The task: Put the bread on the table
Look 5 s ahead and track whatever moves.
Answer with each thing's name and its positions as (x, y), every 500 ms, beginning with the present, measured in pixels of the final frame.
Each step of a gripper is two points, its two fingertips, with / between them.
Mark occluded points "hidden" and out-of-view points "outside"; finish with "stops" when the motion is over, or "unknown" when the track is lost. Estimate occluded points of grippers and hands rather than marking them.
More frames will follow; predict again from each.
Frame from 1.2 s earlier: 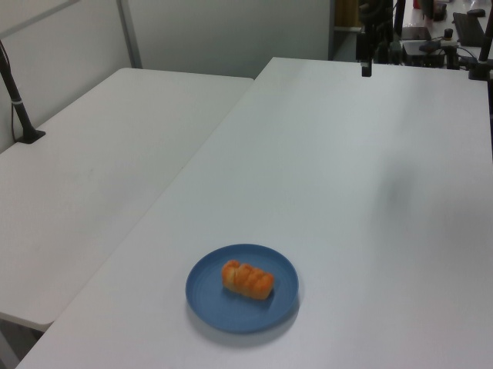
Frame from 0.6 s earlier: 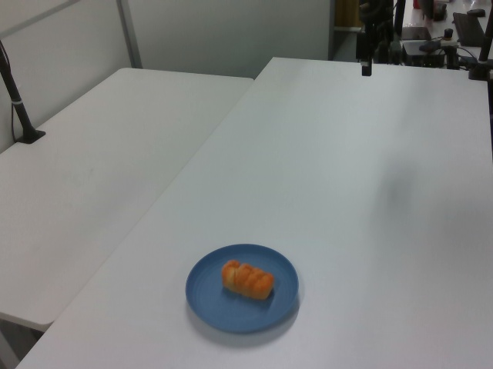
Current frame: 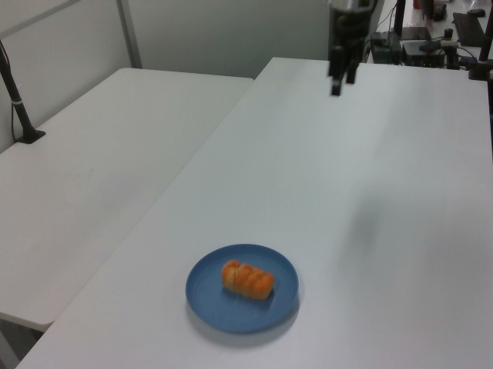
golden bread roll: (248, 280) (248, 280) (248, 280) (248, 280) (246, 281) (245, 281) (245, 277) (245, 258) (272, 211) (342, 218) (375, 258)
gripper: (348, 86)/(335, 97) (304, 146)/(285, 157) (281, 216)/(260, 236) (270, 248)/(250, 271) (266, 260)/(245, 283) (262, 271)/(247, 289) (255, 278)/(251, 283) (247, 259)/(245, 261) (276, 207)/(273, 208) (358, 213)/(357, 215) (384, 254)/(383, 256)

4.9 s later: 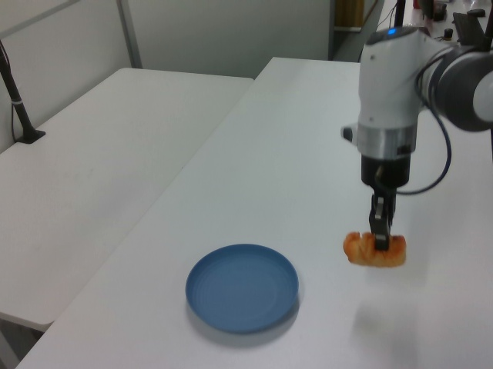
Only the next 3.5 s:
golden bread roll: (374, 250) (376, 286) (384, 305) (390, 310) (385, 311) stops
gripper: (382, 246)/(381, 248) (383, 283)/(382, 286) (391, 299)/(390, 307) (401, 283)/(398, 315) (387, 256)/(381, 287) (372, 173)/(363, 197) (376, 95)/(367, 111) (384, 68)/(374, 80)

